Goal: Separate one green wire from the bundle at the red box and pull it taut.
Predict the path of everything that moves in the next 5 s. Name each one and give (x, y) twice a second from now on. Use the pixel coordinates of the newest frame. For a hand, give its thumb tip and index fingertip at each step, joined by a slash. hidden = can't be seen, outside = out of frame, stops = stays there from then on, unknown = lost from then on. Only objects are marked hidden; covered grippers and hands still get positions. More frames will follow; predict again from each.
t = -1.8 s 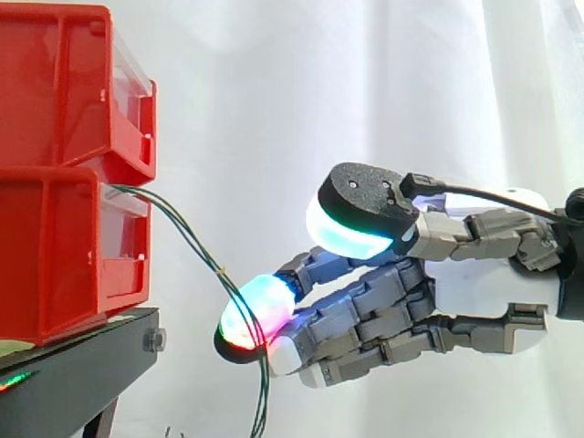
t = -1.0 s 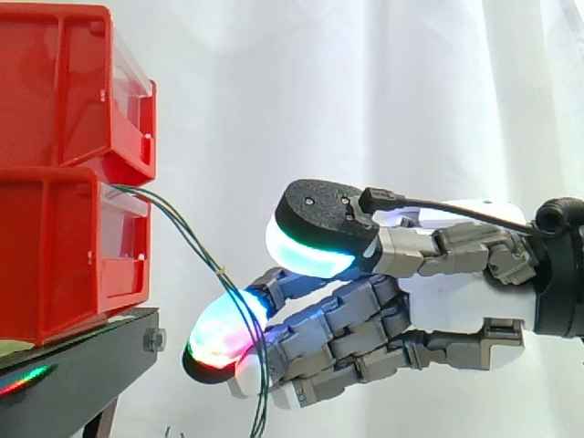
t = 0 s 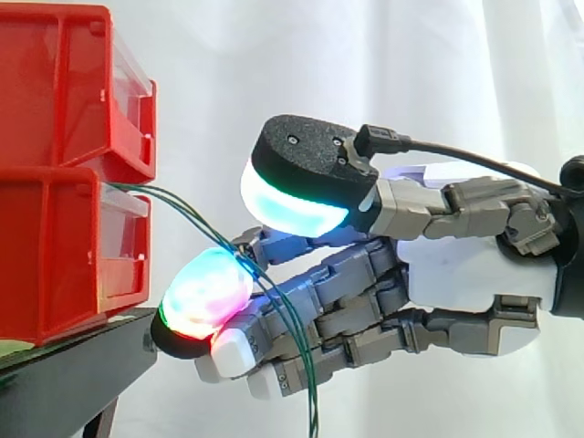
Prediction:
green wire: (280, 294) (274, 300) (268, 307) (277, 299) (305, 264) (327, 242) (329, 237) (328, 231) (330, 224) (333, 217) (336, 210)
green wire: (277, 295) (272, 300) (266, 306) (274, 299) (301, 266) (323, 244) (326, 239) (324, 234) (330, 224) (336, 214) (341, 204)
green wire: (272, 299) (266, 305) (260, 311) (270, 301) (299, 268) (321, 248) (323, 244) (321, 238) (324, 230) (326, 222) (328, 214)
five-fingered robot hand: (252, 195)/(173, 323) (259, 214)/(188, 343) (266, 234)/(203, 363) (264, 227)/(202, 348) (272, 216)/(218, 301) (278, 196)/(231, 275) (280, 188)/(236, 273) (282, 190)/(239, 266) (285, 189)/(244, 256) (287, 187)/(248, 246) (290, 186)/(253, 235)

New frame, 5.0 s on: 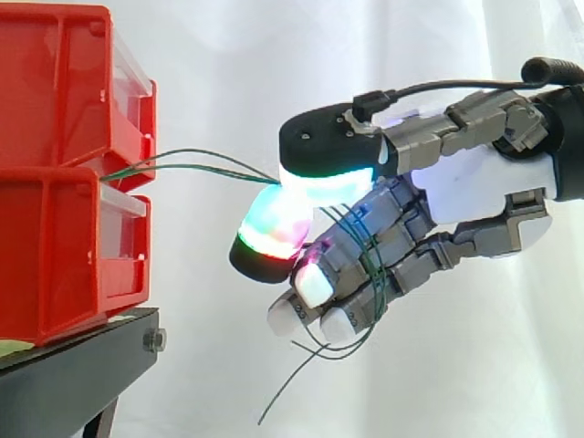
green wire: (336, 210) (338, 206) (339, 201) (342, 196) (352, 189) (358, 182) (358, 173) (358, 171) (353, 170) (349, 163) (350, 164)
green wire: (341, 204) (340, 203) (339, 201) (343, 197) (357, 184) (362, 177) (364, 167) (361, 163) (355, 167) stops
green wire: (328, 214) (331, 208) (334, 203) (338, 200) (347, 198) (351, 191) (354, 187) (353, 183) (348, 177) (345, 167) (345, 169)
five-fingered robot hand: (290, 186)/(253, 235) (290, 177)/(256, 230) (289, 167)/(260, 225) (294, 162)/(262, 220) (307, 151)/(261, 214) (313, 143)/(261, 203) (309, 134)/(264, 196) (298, 125)/(266, 192) (293, 126)/(267, 188) (292, 121)/(267, 181) (297, 120)/(269, 182)

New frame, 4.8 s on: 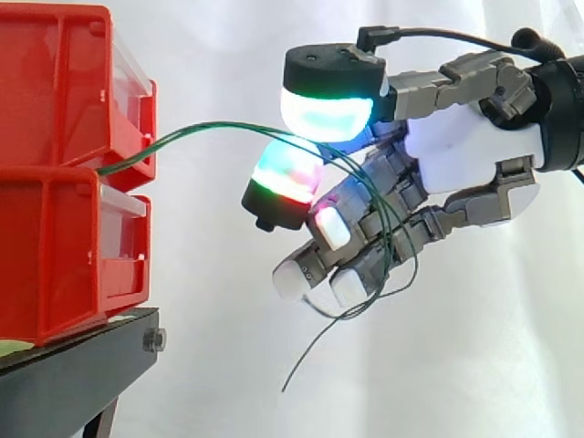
green wire: (347, 160) (355, 171) (356, 181) (352, 184) (355, 178) (357, 173) (364, 165) (364, 162) (368, 157) (370, 142) (367, 147)
green wire: (347, 168) (358, 167) (360, 174) (356, 182) (359, 176) (363, 170) (368, 158) (368, 156) (373, 152) (376, 140) (372, 145)
green wire: (343, 161) (349, 181) (349, 197) (345, 202) (345, 204) (345, 206) (349, 201) (348, 205) (349, 207) (347, 203) (342, 207)
five-fingered robot hand: (292, 118)/(267, 177) (306, 125)/(273, 190) (313, 138)/(277, 201) (314, 151)/(281, 204) (320, 146)/(284, 198) (325, 142)/(286, 191) (321, 130)/(287, 185) (313, 125)/(293, 183) (320, 120)/(299, 181) (329, 110)/(302, 173) (335, 116)/(301, 175)

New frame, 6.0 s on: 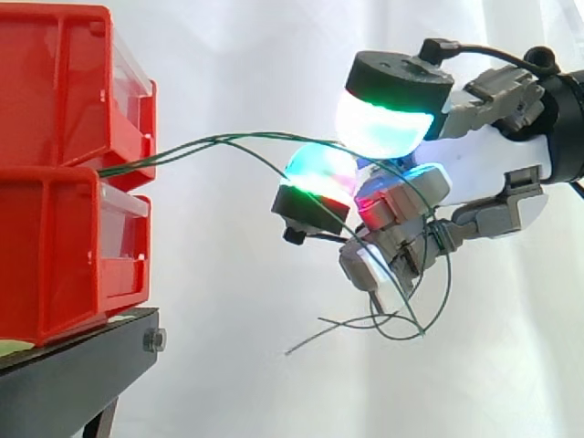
green wire: (362, 157) (368, 142) (377, 138) (385, 135) (392, 133) (392, 130) (373, 172) (372, 212) (370, 252) (376, 283) (392, 299)
green wire: (364, 157) (363, 154) (369, 151) (377, 149) (384, 147) (383, 147) (364, 189) (358, 225) (352, 262) (351, 287) (357, 295)
green wire: (333, 215) (341, 210) (343, 213) (343, 219) (344, 223) (344, 222) (323, 255) (309, 284) (296, 313) (290, 329) (297, 325)
five-fingered robot hand: (347, 128)/(300, 177) (362, 134)/(307, 169) (369, 127)/(323, 166) (373, 118)/(342, 164) (376, 110)/(356, 162) (370, 108)/(354, 158) (349, 151)/(338, 199) (354, 194)/(338, 240) (359, 236)/(338, 281) (369, 268)/(345, 312) (388, 287)/(364, 328)

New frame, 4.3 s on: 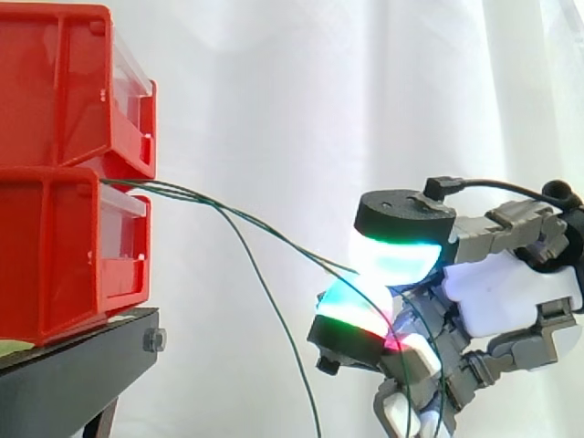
green wire: (370, 276) (386, 293) (402, 309) (424, 308) (446, 254) (443, 236) stops
green wire: (349, 284) (354, 292) (360, 299) (379, 290) (400, 242) (397, 229) stops
green wire: (287, 330) (295, 327) (302, 323) (318, 316) (366, 269) stops
five-fingered robot hand: (361, 261)/(338, 306) (380, 279)/(357, 322) (399, 297)/(375, 338) (431, 298)/(407, 337) (510, 255)/(488, 289) (490, 234)/(466, 263) stops

